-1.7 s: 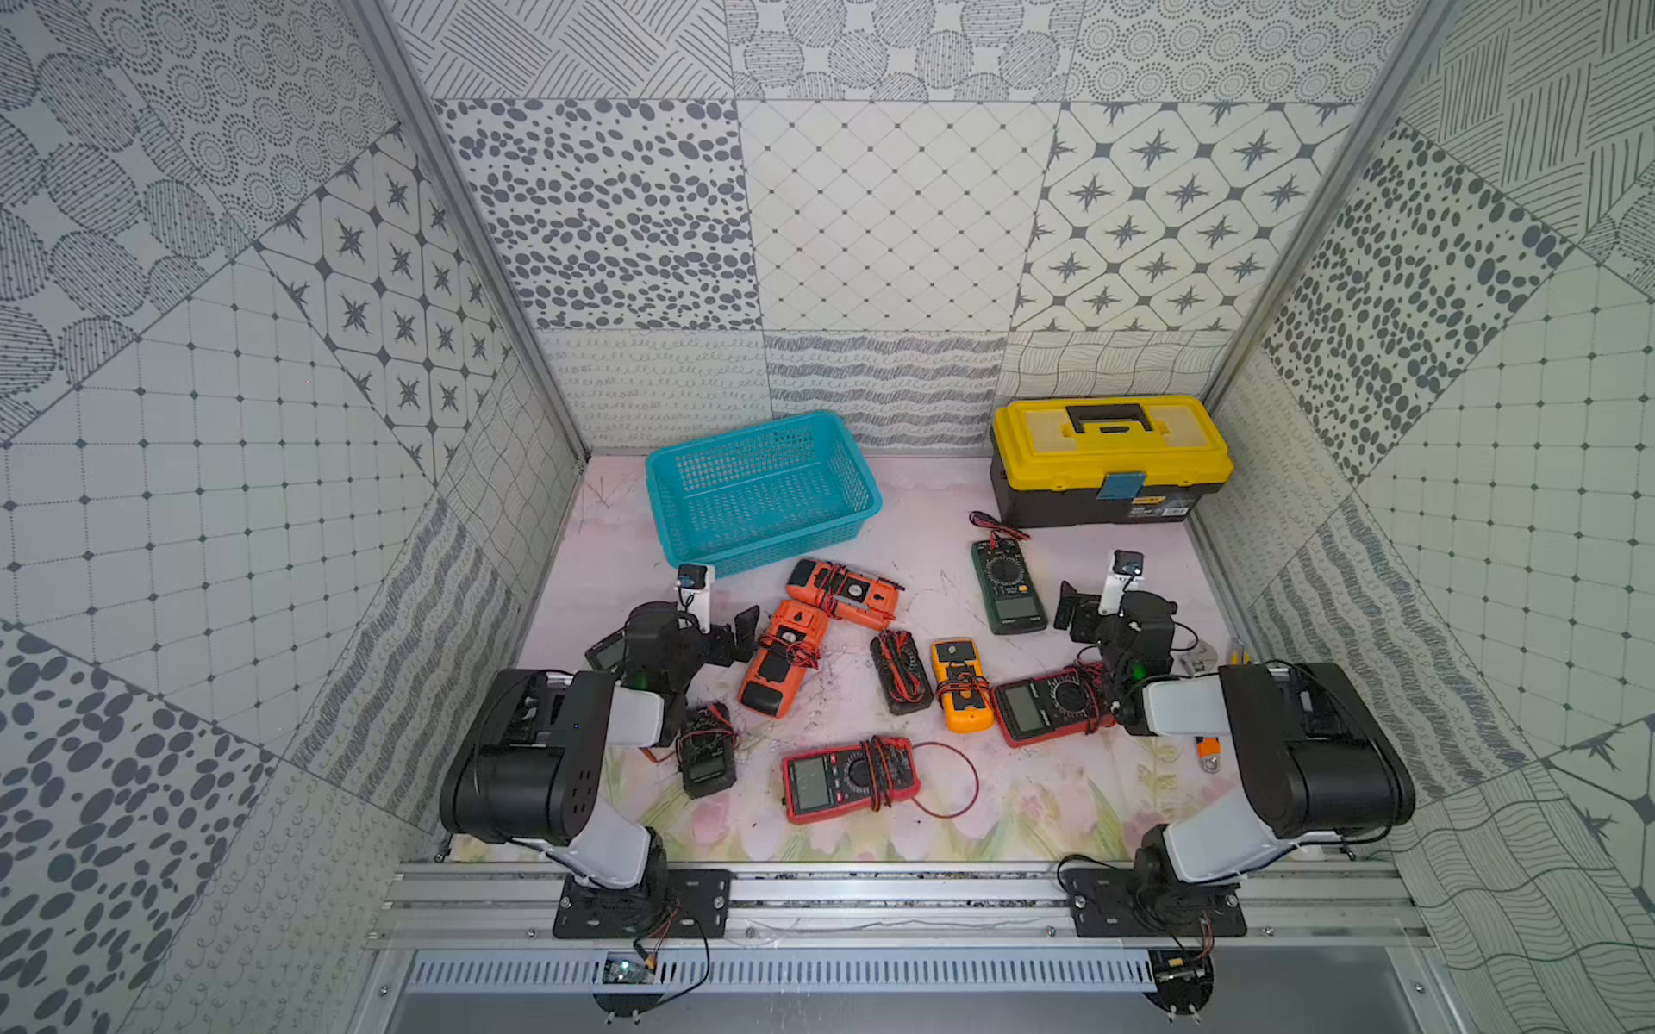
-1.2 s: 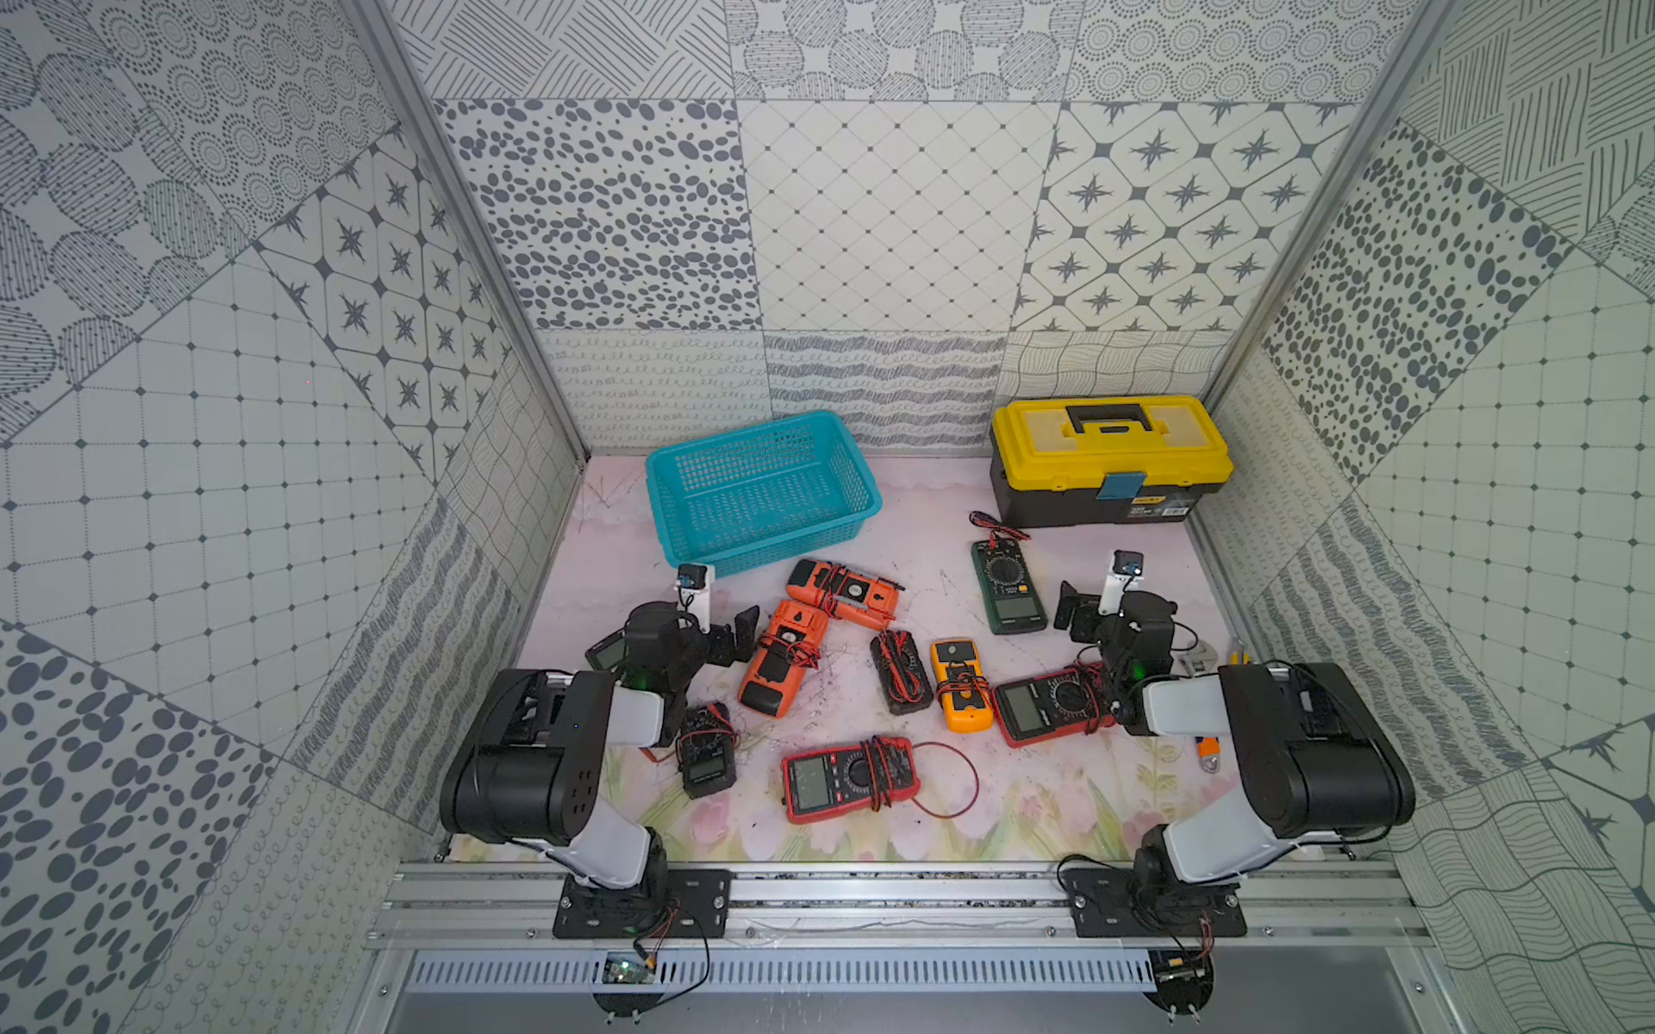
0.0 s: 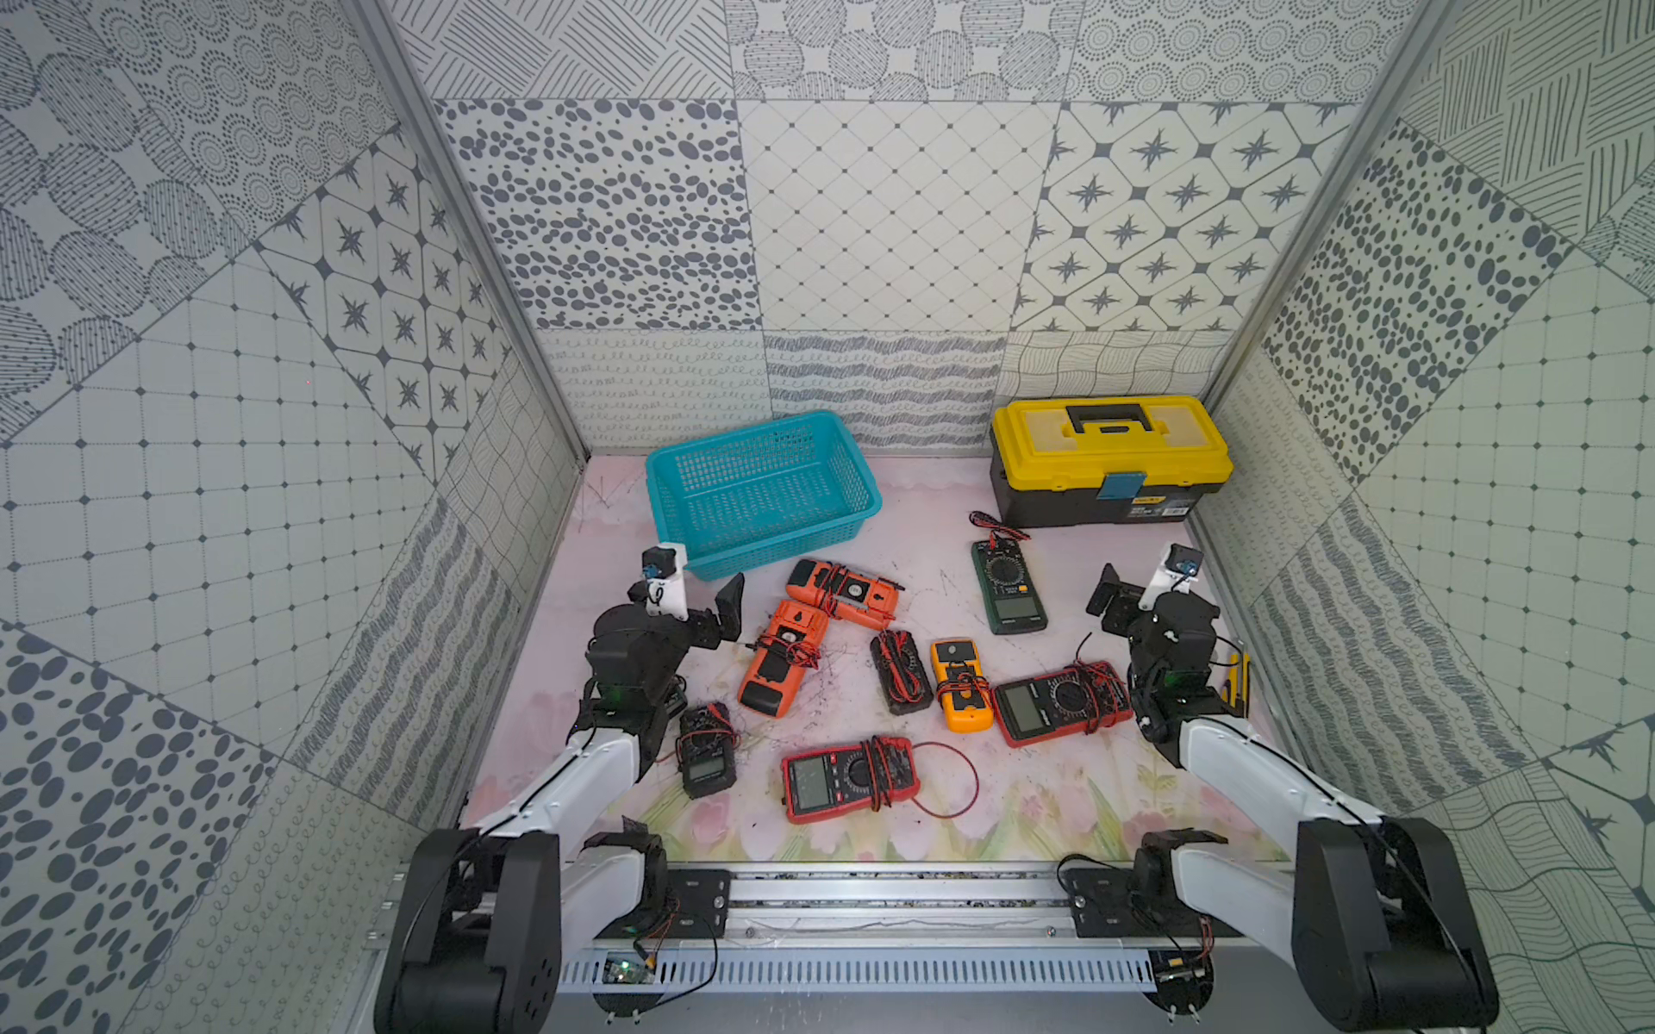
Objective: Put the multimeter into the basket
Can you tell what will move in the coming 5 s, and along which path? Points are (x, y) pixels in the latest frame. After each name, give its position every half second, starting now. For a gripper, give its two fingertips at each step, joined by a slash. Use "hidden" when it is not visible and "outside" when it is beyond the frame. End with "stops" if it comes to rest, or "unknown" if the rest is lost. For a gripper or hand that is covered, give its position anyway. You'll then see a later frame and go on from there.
robot's left gripper: (679, 565)/(738, 577) (687, 587)/(746, 594) (738, 634)/(795, 643) (748, 637)/(806, 641) (747, 641)/(806, 643) (818, 665)/(870, 698) (834, 731)/(852, 802) (842, 753)/(846, 825) (847, 728)/(851, 799) (849, 725)/(854, 799) (855, 741)/(859, 812)
robot's right gripper: (1105, 567)/(1173, 586) (1100, 612)/(1167, 637) (1061, 645)/(1128, 667) (1059, 681)/(1123, 703) (1064, 687)/(1126, 717) (1065, 686)/(1131, 721) stops

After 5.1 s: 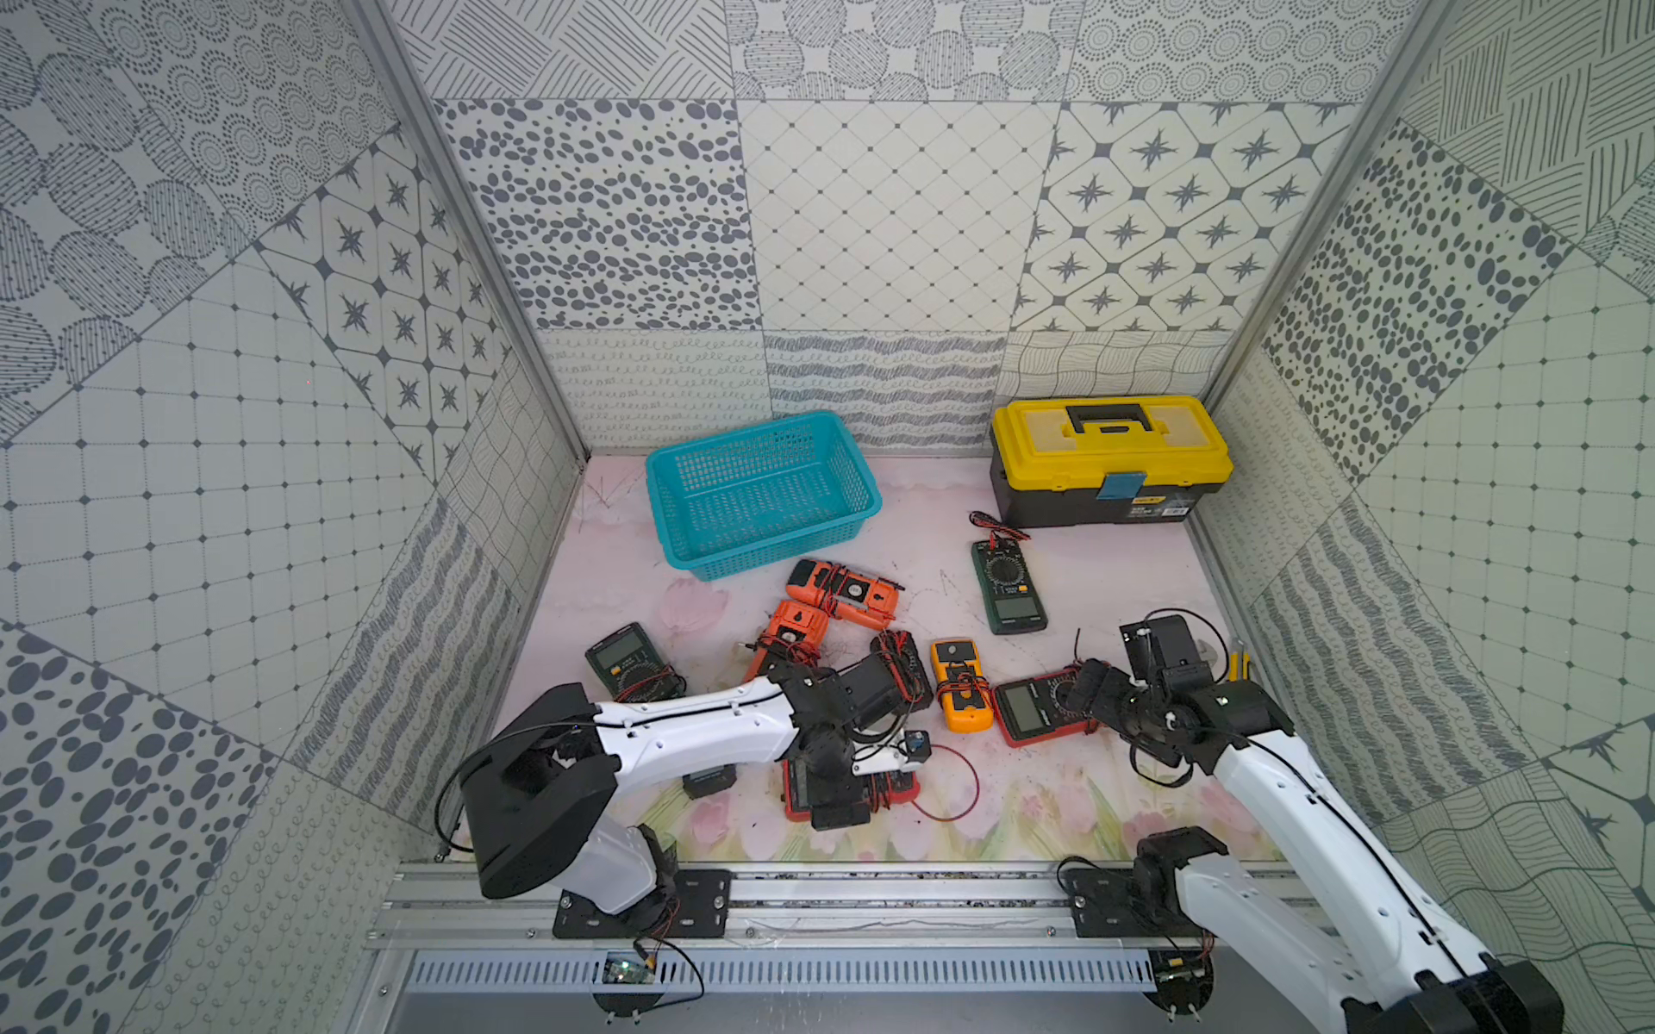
red multimeter with looped leads: (848, 775) (852, 774) (858, 750) (837, 638) (781, 511) (732, 484) (720, 491) (720, 508) stops
robot's left gripper: (854, 744)/(859, 814) (852, 752)/(859, 811) (857, 726)/(873, 787) (829, 623)/(875, 668) (757, 491)/(816, 501) (693, 477)/(744, 465) (692, 492)/(738, 479) (699, 523)/(745, 514) (702, 533)/(751, 526) (698, 480)/(752, 469) (730, 541)/(788, 535)

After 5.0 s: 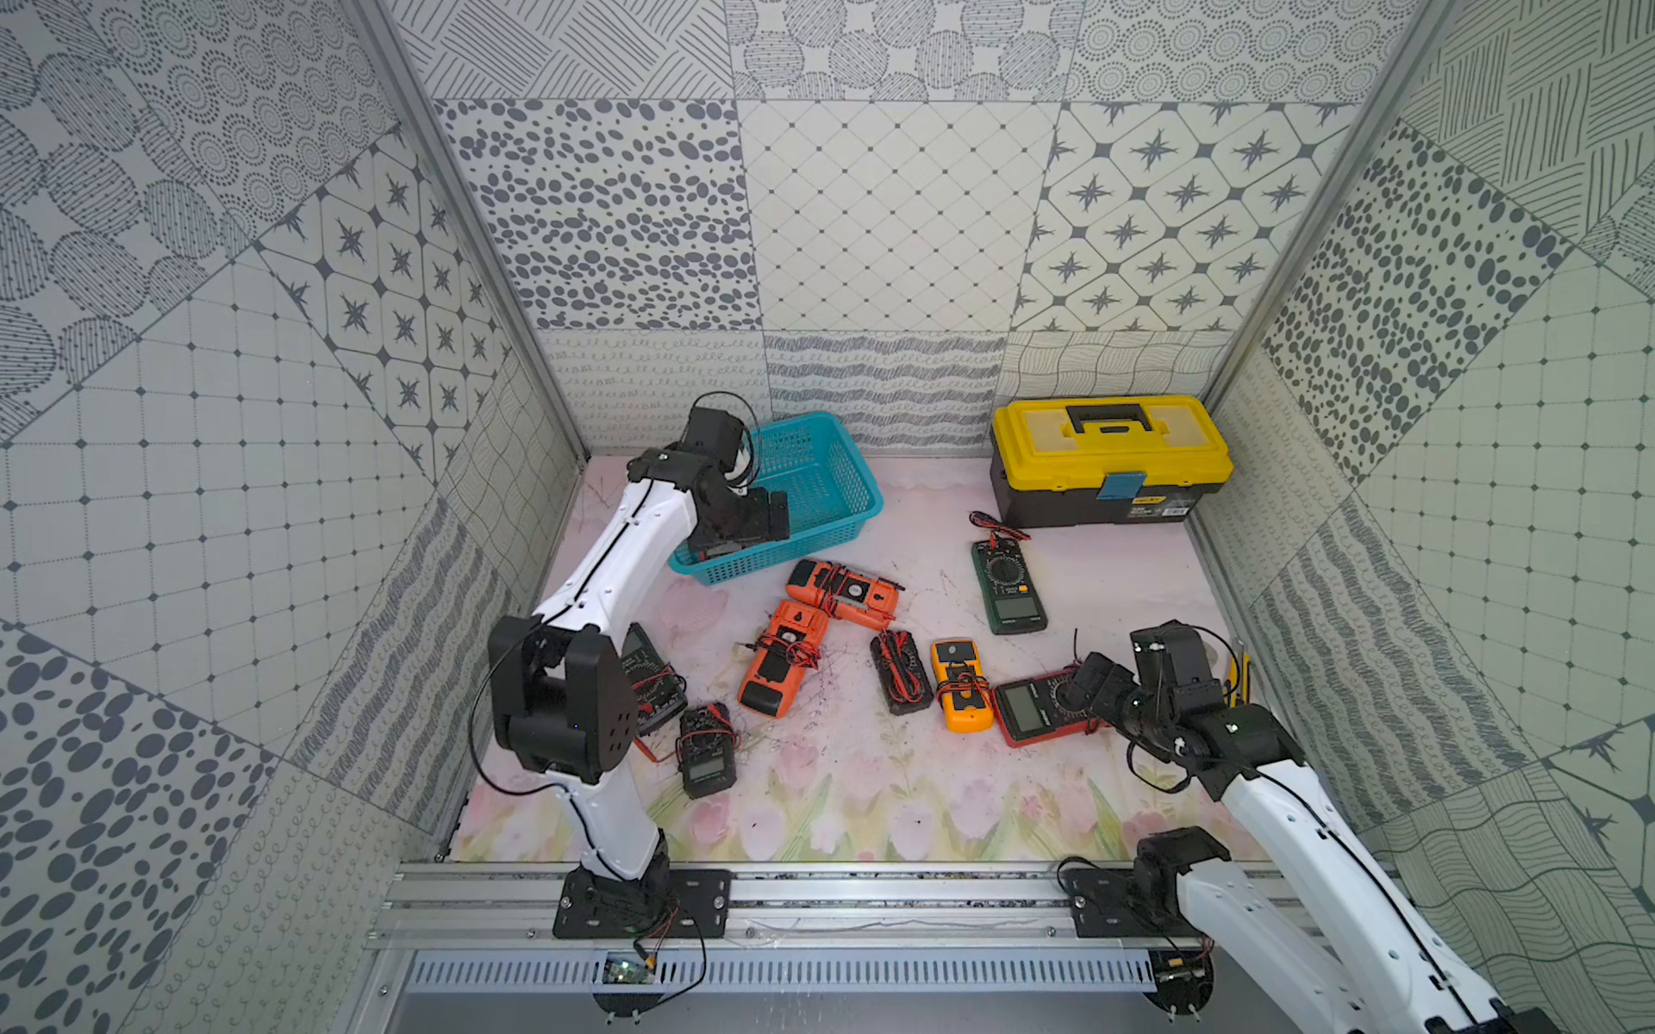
orange multimeter: (783, 657) (783, 657) (783, 657) (786, 657) (781, 649) (820, 646) (854, 644) (872, 638) (877, 633) (885, 626) (902, 612)
robot's left gripper: (727, 532)/(786, 526) (741, 648)/(798, 647) (756, 660)/(813, 670) (762, 657)/(805, 672) (755, 650)/(803, 665) (799, 654)/(845, 665) (843, 655)/(879, 665) (856, 644)/(890, 657) (861, 636)/(895, 649) (850, 623)/(891, 642) (877, 637)/(925, 681)
robot's right gripper: (1072, 676)/(1131, 716) (1076, 671)/(1134, 712) (1076, 670)/(1133, 712) (1073, 666)/(1129, 708) (1065, 661)/(1119, 700) (995, 622)/(1030, 639) (916, 573)/(951, 583) (874, 587)/(916, 599) (869, 595)/(887, 600) (892, 594)/(917, 603) (909, 574)/(934, 587)

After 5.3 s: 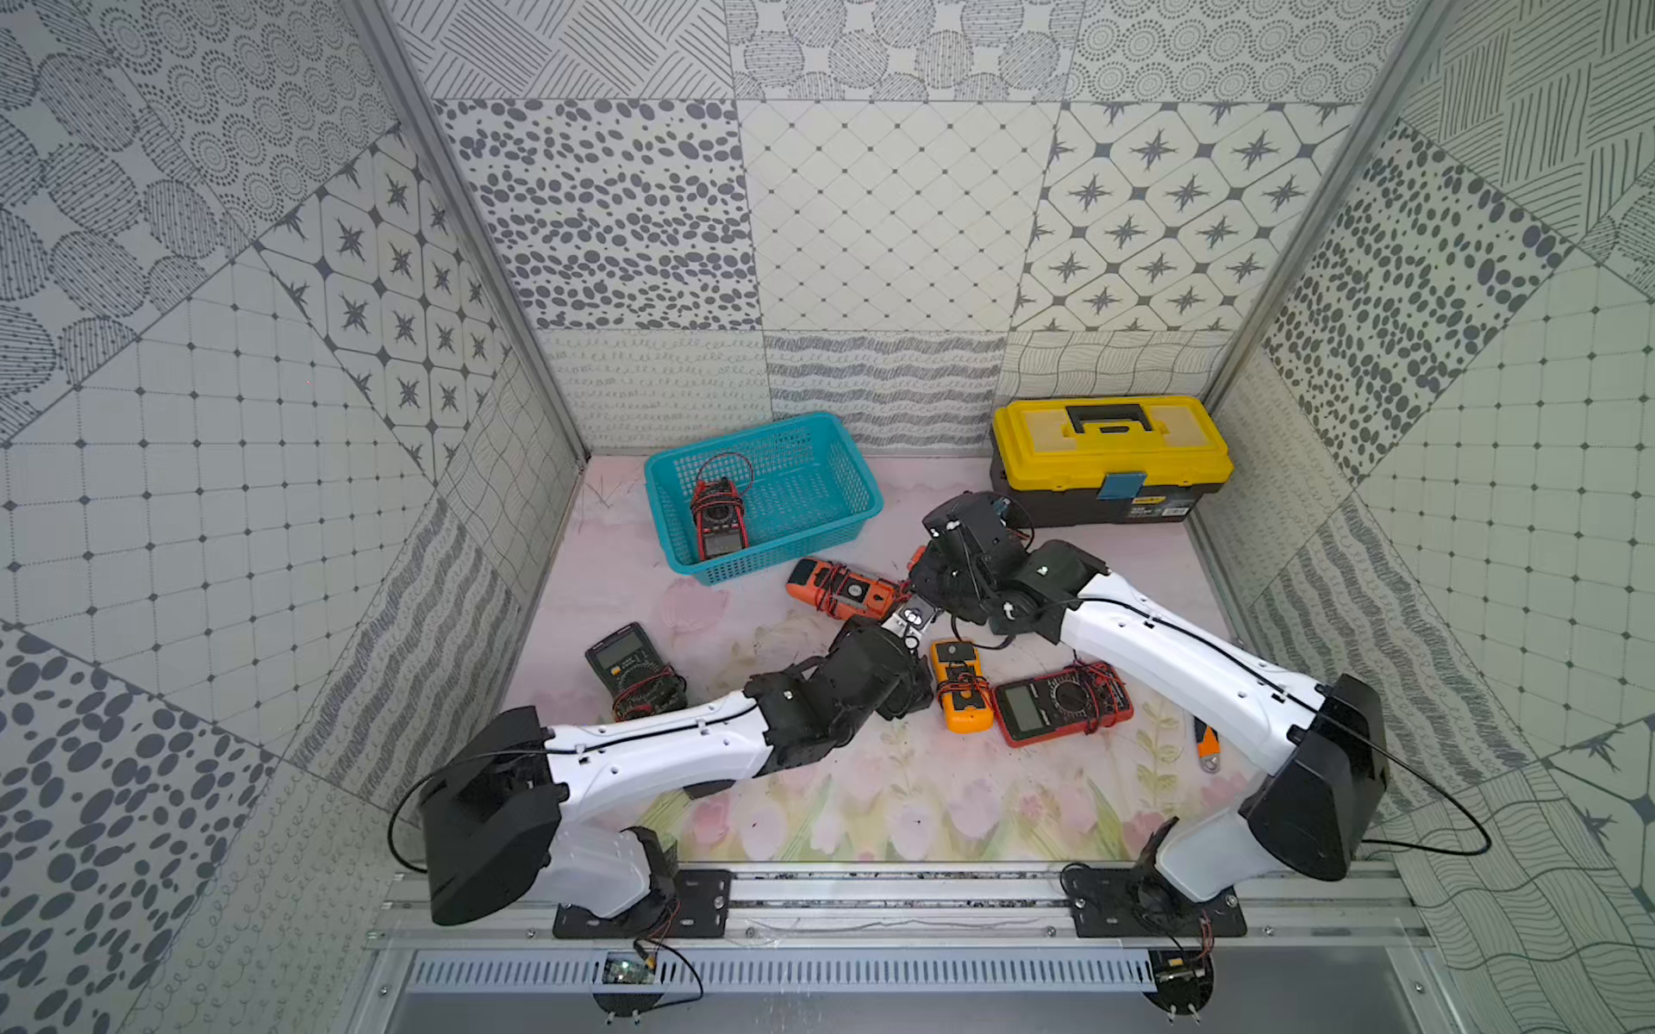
orange multimeter: (905, 602) (903, 589) (897, 583) (893, 578) (892, 568) (865, 540) (806, 491) (780, 478) (785, 484) (776, 496) (770, 507)
robot's left gripper: (881, 620)/(923, 655) (883, 606)/(901, 620) (871, 586)/(917, 618) (867, 575)/(915, 604) (883, 569)/(906, 584) (872, 558)/(899, 574) (779, 503)/(803, 498) (785, 473)/(798, 457) (797, 475)/(806, 455) (779, 501)/(787, 481) (766, 513)/(778, 484)
robot's right gripper: (911, 572)/(935, 586) (917, 556)/(941, 571) (909, 551)/(932, 567) (909, 555)/(932, 571) (910, 542)/(933, 560) (894, 522)/(948, 556) (965, 496)/(1013, 527) (954, 541)/(1009, 565) (968, 544)/(1023, 571) stops

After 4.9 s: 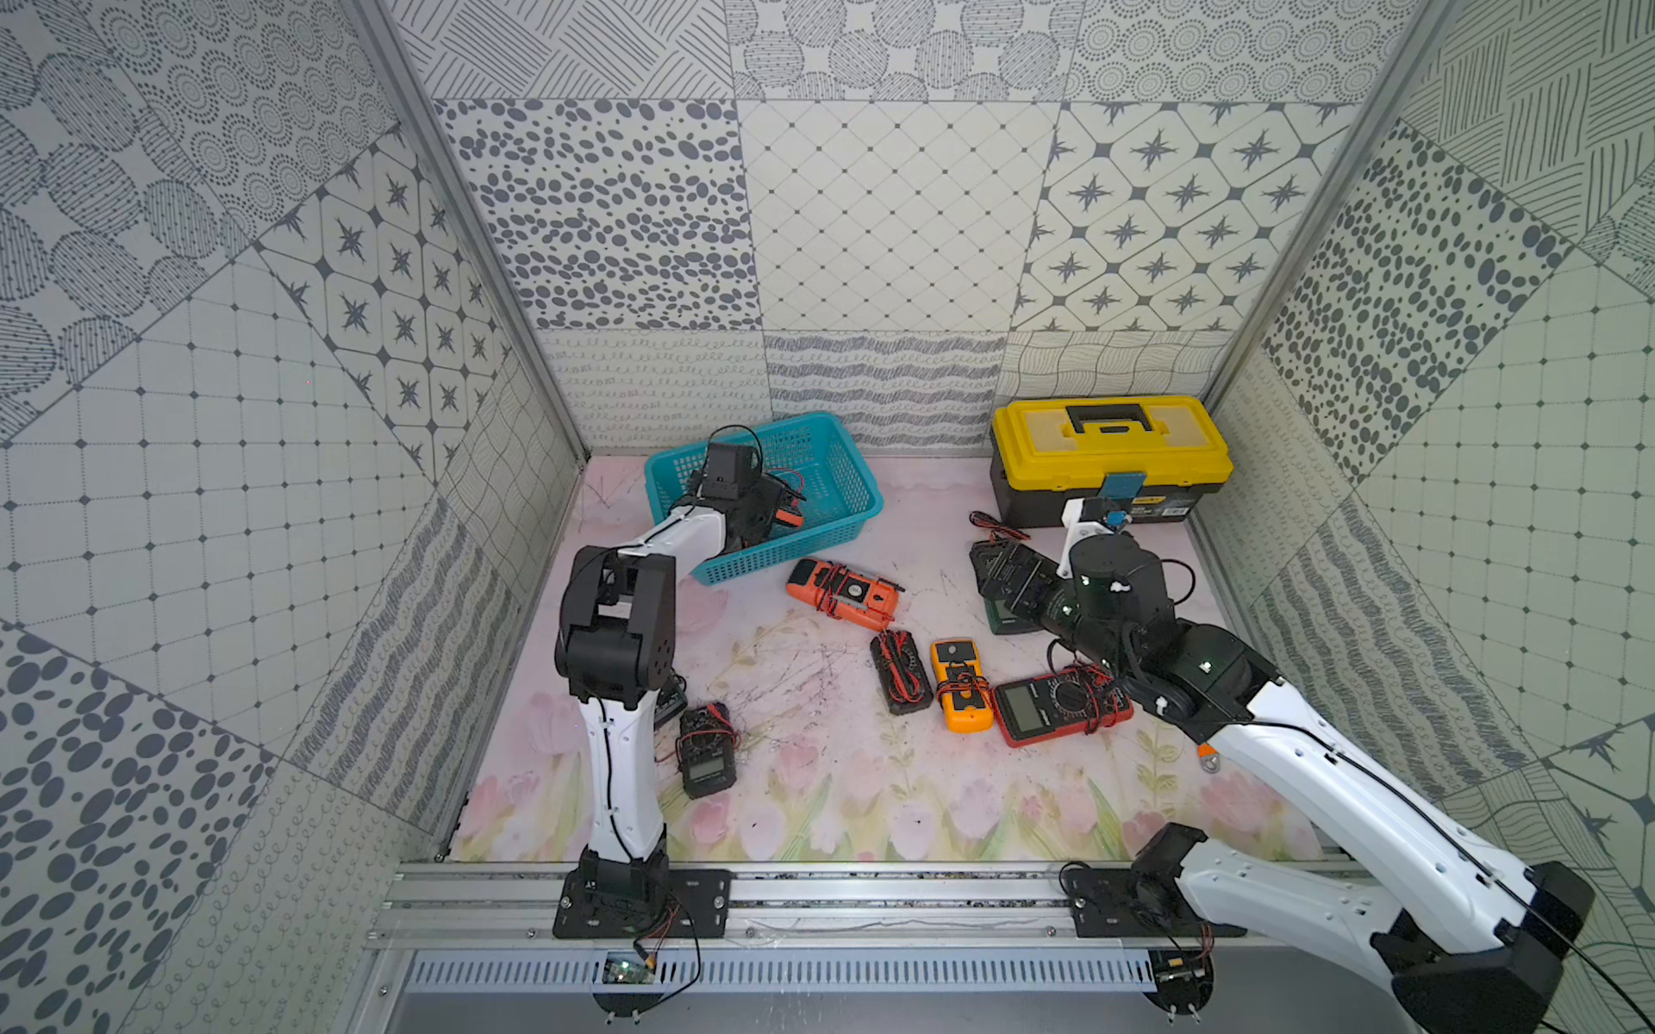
robot's left gripper: (770, 506)/(778, 486) (754, 505)/(771, 467) (749, 459)/(764, 439) (765, 470)/(773, 464) (747, 491)/(755, 486) (749, 490)/(756, 486) (749, 510)/(756, 506) (726, 490)/(758, 473) (676, 577)/(730, 545) (667, 629)/(720, 594) (668, 634)/(721, 599)
robot's right gripper: (974, 550)/(1027, 578) (972, 551)/(1025, 580) (971, 551)/(1024, 580) (973, 551)/(1026, 581) (974, 552)/(1027, 583) (972, 553)/(1024, 584) (977, 572)/(1033, 603) (938, 624)/(995, 631) (870, 680)/(925, 670) stops

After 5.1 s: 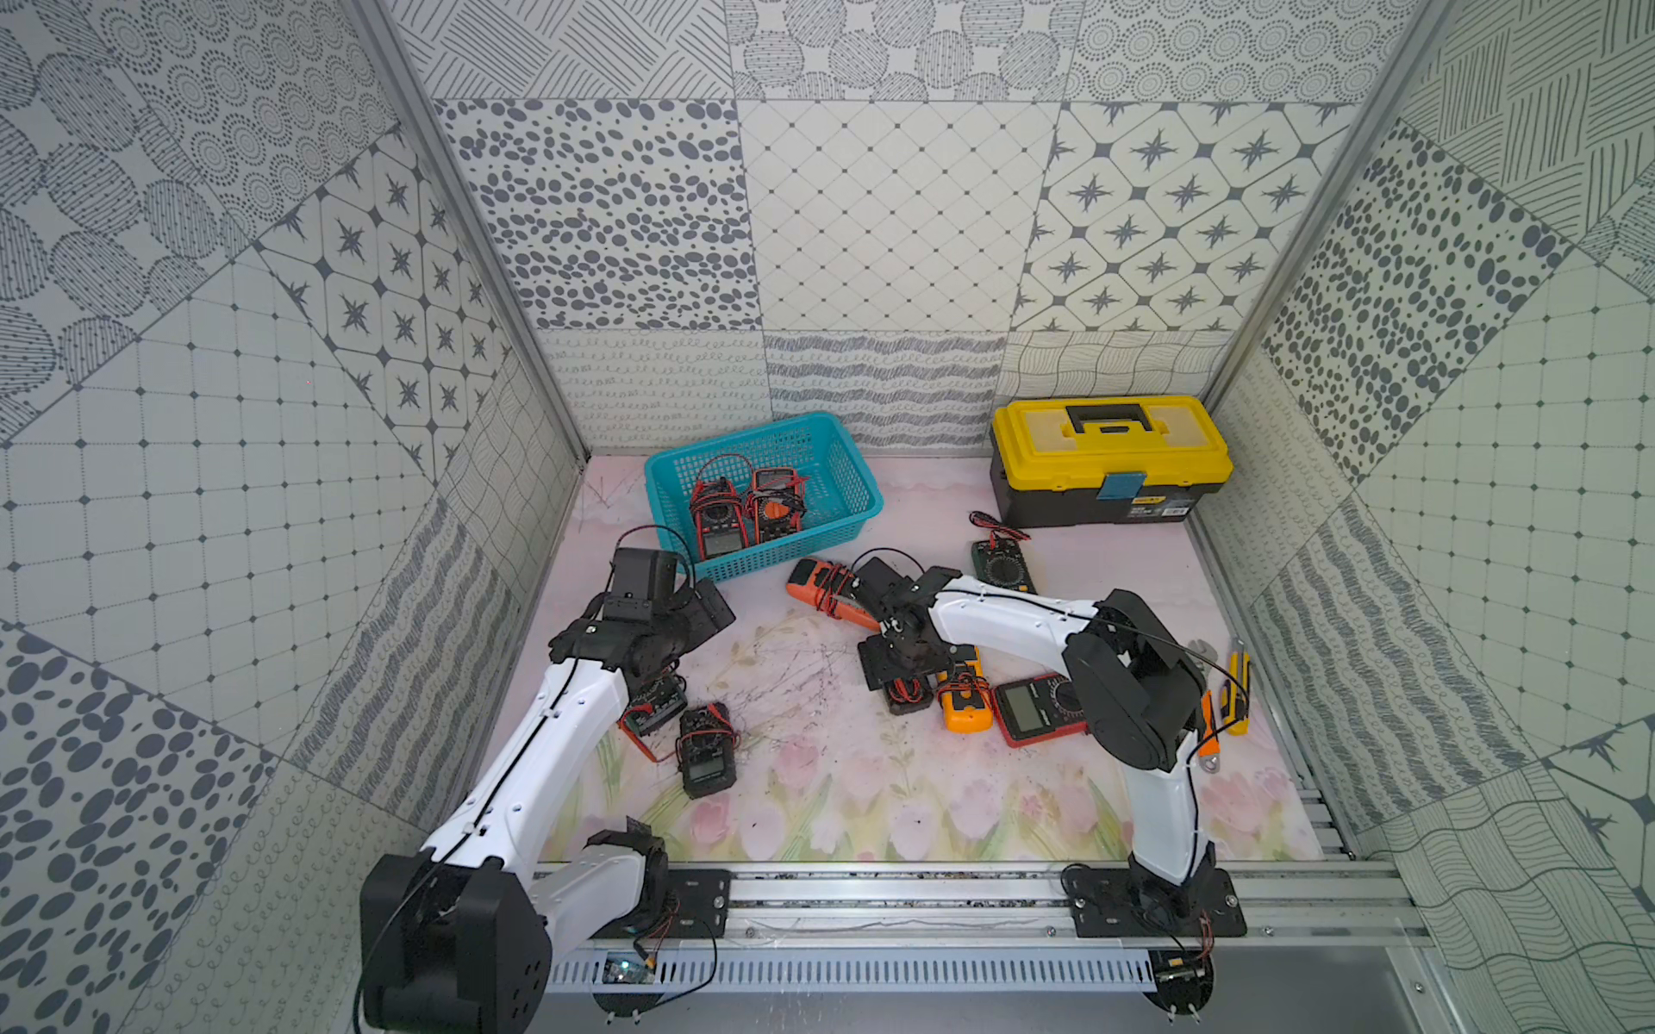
small black multimeter with red leads: (900, 670) (900, 685) (853, 494) (841, 486) (828, 478) (825, 478) (833, 486) (842, 493) stops
robot's left gripper: (668, 635)/(721, 599) (666, 635)/(720, 599) (665, 631)/(719, 595) (680, 612)/(729, 575) (686, 581)/(732, 542) (686, 580)/(732, 542) (684, 582)/(731, 543) (684, 582)/(730, 543) (685, 586)/(731, 547) (690, 586)/(735, 548) (702, 595)/(747, 559)
robot's right gripper: (871, 682)/(919, 669) (874, 694)/(916, 678) (825, 495)/(871, 482) (815, 476)/(855, 462) (786, 451)/(824, 438) (804, 472)/(840, 458) (819, 494)/(855, 479) (841, 502)/(878, 491) (832, 507)/(869, 499) (820, 514)/(871, 501) (824, 490)/(880, 465)

